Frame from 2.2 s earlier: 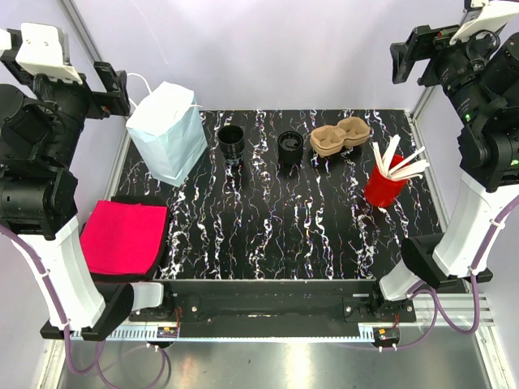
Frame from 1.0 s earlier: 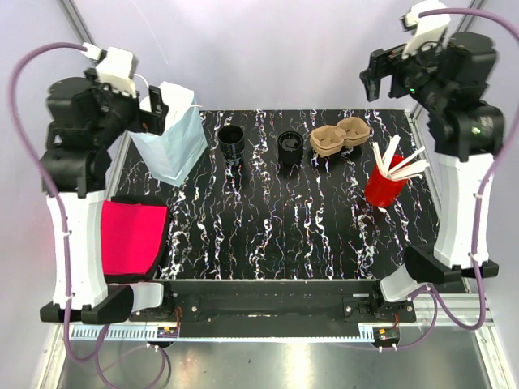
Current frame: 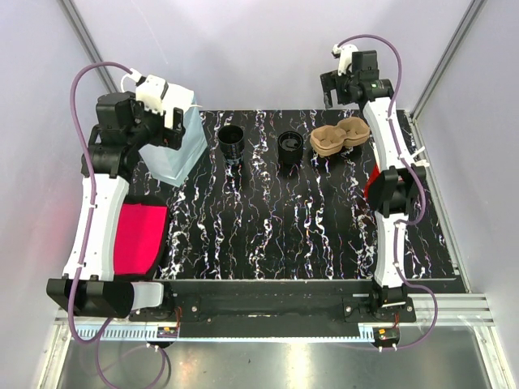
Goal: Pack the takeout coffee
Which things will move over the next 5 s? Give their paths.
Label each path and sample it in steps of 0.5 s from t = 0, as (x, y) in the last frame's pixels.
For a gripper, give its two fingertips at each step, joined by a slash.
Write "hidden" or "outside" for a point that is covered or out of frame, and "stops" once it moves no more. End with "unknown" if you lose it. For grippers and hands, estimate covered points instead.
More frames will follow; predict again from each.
robot's left gripper: (153, 118)/(184, 129) (152, 122)/(183, 132) (152, 125)/(182, 136) (152, 127)/(182, 137) (153, 129)/(184, 139) (155, 131)/(185, 141) (156, 132)/(186, 141) (157, 133)/(187, 143) stops
robot's right gripper: (326, 101)/(350, 93) (327, 113)/(347, 106) (330, 129)/(346, 123) (333, 136)/(349, 132) (334, 137)/(344, 134) (334, 136)/(344, 133) (334, 131)/(346, 128) (334, 130)/(348, 126) (333, 130)/(347, 126) (332, 132)/(345, 128) (334, 133)/(343, 131)

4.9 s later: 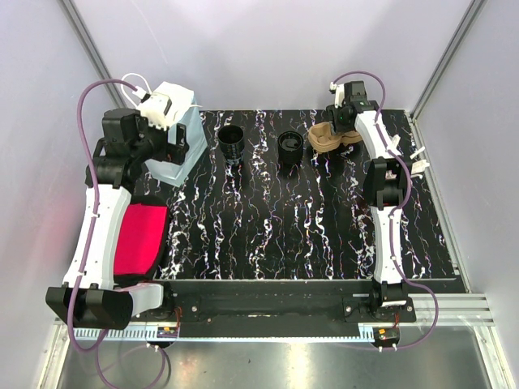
light blue paper bag: (167, 135) (167, 135) (167, 135) (167, 135) (167, 135) (167, 135) (167, 135) (168, 135) (167, 140) (174, 151) (185, 162)
brown pulp cup carrier: (338, 130) (337, 130) (340, 127) (343, 120) (340, 118) (328, 116) (328, 118) (329, 120) (329, 118) stops
robot's left gripper: (158, 137)/(188, 146) (159, 136)/(188, 145) (160, 136)/(189, 145) (161, 138)/(190, 147) (156, 137)/(186, 145) (146, 123)/(176, 132) (152, 121)/(175, 130) (167, 129)/(170, 130) (171, 134)/(171, 134) (173, 140)/(173, 140) (185, 158)/(185, 158)
robot's right gripper: (333, 133)/(344, 131) (335, 133)/(343, 131) (337, 130)/(346, 128) (338, 122)/(347, 120) (335, 122)/(343, 119) (321, 119)/(329, 114) (324, 118)/(333, 113) (324, 126)/(332, 121) (326, 121)/(334, 115) stops

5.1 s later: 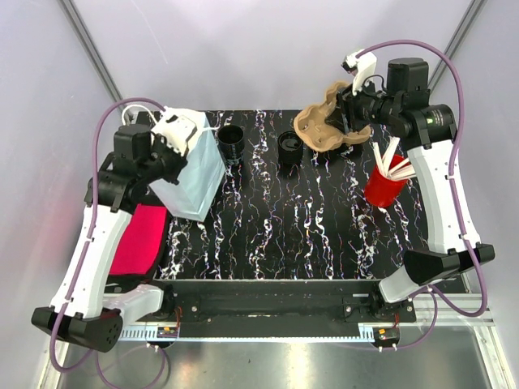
light blue paper bag: (187, 165) (210, 181) (227, 178) (255, 177) (260, 173) stops
brown pulp cup carrier: (331, 115) (336, 111) (344, 107) (348, 105) (348, 105) (342, 86) (304, 100) (281, 121) (269, 142) (266, 148) (264, 152)
robot's left gripper: (187, 161)/(187, 161) (208, 177)/(208, 177) (235, 177)/(235, 177) (260, 177)/(260, 177) (264, 167)/(269, 173) (249, 145)/(272, 167) (182, 112)/(215, 128) (190, 116)/(220, 128) (204, 113)/(231, 123) (209, 112)/(229, 119) (218, 114)/(224, 116)
robot's right gripper: (327, 119)/(336, 113) (335, 115)/(345, 109) (346, 110)/(357, 104) (352, 108)/(363, 102) (352, 108)/(363, 103) (343, 89)/(354, 84) (300, 100)/(310, 93) (275, 122)/(283, 114) (268, 139)/(275, 130) (264, 151)/(269, 142) (262, 157)/(268, 147)

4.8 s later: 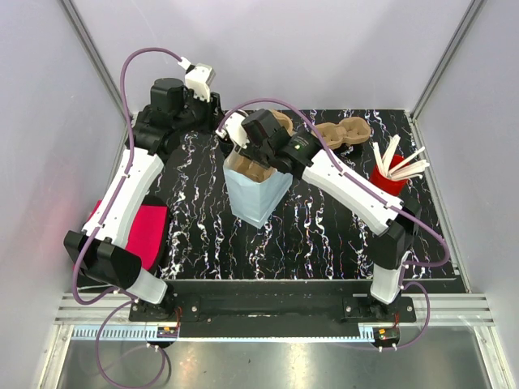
light blue paper bag: (259, 173) (258, 175) (257, 177) (256, 179) stops
brown pulp cup carrier: (264, 150) (262, 156) (260, 161) (259, 167) (258, 172) (258, 176) (258, 179) (258, 181) (258, 184) (258, 187) (257, 189)
robot's left gripper: (215, 114)/(226, 118) (219, 117)/(223, 118) (221, 121)/(222, 121) (223, 121)/(223, 121) (224, 123)/(224, 123) stops
robot's right gripper: (262, 154)/(267, 144) (261, 160)/(266, 150) (258, 164)/(263, 155) (259, 170)/(265, 161) (256, 176)/(262, 168) (258, 179)/(264, 171) (258, 182)/(264, 174) (258, 185)/(266, 175) (256, 189)/(269, 173) (253, 180)/(268, 160) (255, 170)/(271, 147)

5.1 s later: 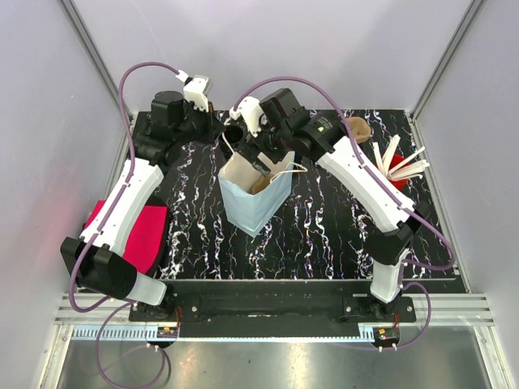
light blue paper bag: (255, 182) (255, 182) (255, 182) (255, 180) (254, 177) (248, 189) (242, 189) stops
brown pulp cup carrier: (257, 189) (257, 189) (257, 189) (257, 189) (257, 186) (252, 198) (246, 203) (245, 204) stops
robot's left gripper: (224, 126)/(224, 126) (224, 126)/(224, 126) (225, 126)/(231, 128) (238, 128)/(238, 128) (236, 118)/(236, 118) (229, 129)/(234, 132) (222, 128)/(236, 137) (214, 133)/(229, 142) (208, 156)/(217, 165) (206, 162)/(210, 166) (204, 164)/(204, 164)
robot's right gripper: (256, 165)/(273, 141) (274, 158)/(290, 128) (287, 183)/(294, 159) (292, 170)/(292, 169) (292, 152)/(292, 152) (292, 187)/(296, 165) (291, 170)/(300, 144) (295, 149)/(310, 124) stops

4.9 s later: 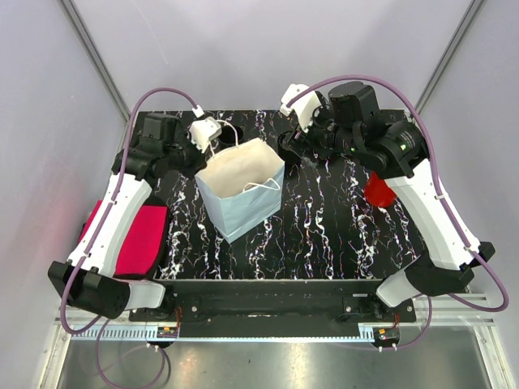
light blue paper bag: (241, 189) (223, 185) (207, 180) (200, 174) (191, 166) (183, 158) (175, 150) stops
brown pulp cup carrier: (245, 204) (228, 201) (212, 197) (205, 190) (196, 182) (188, 174) (180, 166) stops
robot's left gripper: (206, 165)/(206, 165) (190, 162)/(190, 162) (175, 156)/(175, 156) (164, 148)/(164, 148) (155, 137)/(155, 137) (144, 132)/(144, 132) (129, 127)/(159, 132) (132, 105)/(166, 115) (146, 115)/(177, 128) (150, 119)/(180, 133) (152, 120)/(182, 133)
robot's right gripper: (296, 149)/(311, 125) (296, 149)/(311, 124) (296, 148)/(311, 124) (295, 147)/(311, 123) (293, 146)/(309, 124) (289, 144)/(306, 122) (277, 130)/(296, 114) (250, 119)/(266, 112) (245, 127)/(255, 124) (242, 125)/(249, 123) (242, 131)/(248, 129)

